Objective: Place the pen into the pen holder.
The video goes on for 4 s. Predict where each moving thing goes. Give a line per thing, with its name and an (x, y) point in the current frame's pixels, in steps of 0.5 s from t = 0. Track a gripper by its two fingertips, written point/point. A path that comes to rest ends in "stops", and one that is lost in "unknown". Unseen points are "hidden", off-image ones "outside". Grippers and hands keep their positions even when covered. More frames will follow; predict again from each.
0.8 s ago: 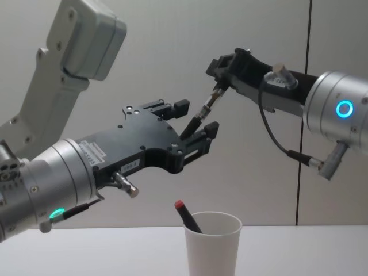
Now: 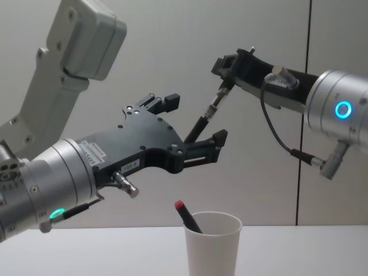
black ballpoint pen: (217, 101) (233, 106) (243, 115) (239, 129) (236, 144) (223, 192) (205, 248) stops
right gripper: (216, 66)/(227, 67) (229, 74)/(239, 76) (237, 85)/(247, 86) (232, 100)/(242, 102) (227, 116)/(237, 118) (221, 130)/(240, 130) (213, 134)/(251, 133) (214, 130)/(262, 129) (220, 124)/(268, 124)

